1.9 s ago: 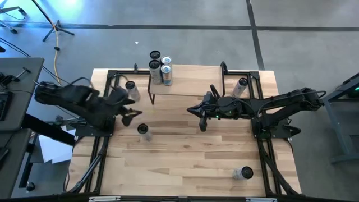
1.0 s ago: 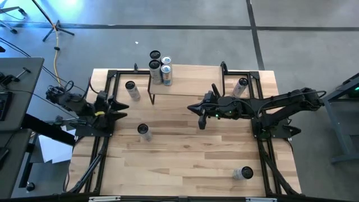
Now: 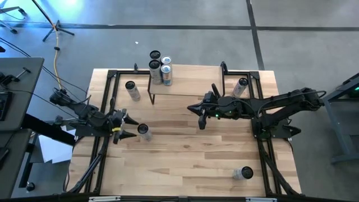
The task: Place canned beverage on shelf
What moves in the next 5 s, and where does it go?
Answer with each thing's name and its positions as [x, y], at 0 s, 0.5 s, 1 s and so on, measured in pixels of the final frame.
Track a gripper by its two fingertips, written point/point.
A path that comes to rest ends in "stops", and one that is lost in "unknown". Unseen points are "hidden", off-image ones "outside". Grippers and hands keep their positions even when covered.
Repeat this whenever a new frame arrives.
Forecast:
silver can with black lid: [145, 132] [145, 132] [145, 132] [145, 132] [145, 132] [146, 132] [147, 132] [149, 133] [164, 129] [174, 123] [171, 116]
robot's left gripper: [139, 125]/[136, 135] [140, 126]/[138, 136] [140, 127]/[138, 135] [141, 125]/[140, 135] [144, 127]/[143, 138] [148, 127]/[148, 138] [149, 129]/[149, 138] [152, 133]/[151, 140] [165, 122]/[167, 130] [181, 124]/[183, 132] [174, 112]/[176, 120]
robot's right gripper: [188, 108]/[188, 108] [188, 108]/[188, 108] [188, 108]/[188, 108] [188, 108]/[188, 108] [188, 108]/[188, 108] [188, 107]/[188, 107] [188, 107]/[188, 107] [188, 107]/[188, 107] [196, 98]/[196, 98] [199, 98]/[199, 98] [198, 104]/[198, 104]

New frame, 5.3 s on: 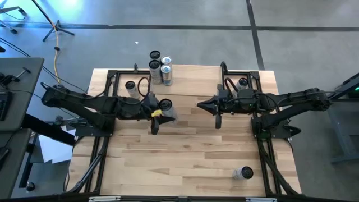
silver can with black lid: [168, 111] [160, 109] [158, 108] [158, 108] [173, 110] [187, 89] [190, 82] stops
robot's left gripper: [171, 108]/[173, 116] [163, 107]/[165, 114] [162, 105]/[163, 113] [162, 104]/[163, 112] [175, 106]/[178, 113] [188, 84]/[194, 89] [187, 80]/[193, 83] [186, 78]/[193, 82] stops
robot's right gripper: [198, 105]/[198, 105] [198, 105]/[198, 105] [197, 106]/[197, 106] [198, 111]/[198, 111] [205, 96]/[205, 96] [210, 89]/[210, 89] stops

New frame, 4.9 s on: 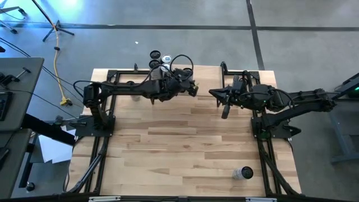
robot's left gripper: [184, 76]/[194, 81] [185, 78]/[195, 84] [184, 77]/[194, 83] [182, 83]/[192, 89] [172, 92]/[180, 104] [155, 105]/[162, 115] [154, 98]/[155, 110] [154, 97]/[151, 108] [154, 96]/[151, 107] [153, 93]/[152, 103] [153, 93]/[152, 103]
robot's right gripper: [209, 91]/[209, 91] [209, 91]/[209, 91] [209, 91]/[209, 91] [209, 92]/[209, 92] [209, 100]/[209, 100] [206, 103]/[206, 103] [205, 103]/[205, 103] [205, 103]/[205, 103] [204, 103]/[204, 103] [196, 99]/[196, 99] [193, 92]/[193, 92]

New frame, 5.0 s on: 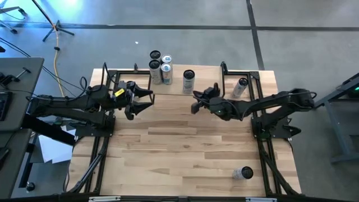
silver can with black lid: [188, 82] [188, 82] [188, 80] [187, 78] [187, 78] [186, 76] [186, 74] [185, 71] [184, 70] stops
robot's right gripper: [193, 92]/[193, 92] [192, 88]/[192, 88] [191, 86]/[191, 86] [192, 83]/[192, 83] [190, 85]/[190, 85] [191, 82]/[191, 82] [185, 84]/[185, 84] [186, 79]/[186, 79] [186, 76]/[186, 76] [182, 78]/[182, 78] [190, 76]/[190, 76]

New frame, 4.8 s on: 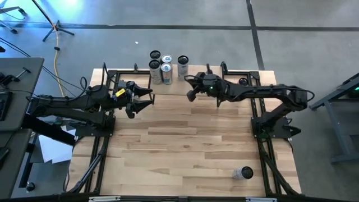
robot's right gripper: [187, 80]/[187, 80] [191, 72]/[191, 72] [189, 72]/[189, 72] [186, 72]/[186, 72] [185, 69]/[185, 69] [184, 70]/[184, 70] [178, 70]/[178, 70] [186, 70]/[186, 70] [204, 87]/[204, 87] [206, 103]/[206, 103] [206, 104]/[206, 104]

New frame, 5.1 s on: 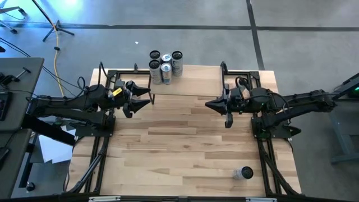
robot's right gripper: [206, 104]/[206, 104] [206, 103]/[206, 103] [205, 102]/[205, 102] [205, 100]/[205, 100] [205, 101]/[205, 96] [206, 104]/[205, 95] [209, 119]/[213, 112] [231, 142]/[243, 139] [239, 166]/[254, 162] [238, 175]/[253, 170] [239, 177]/[253, 173]

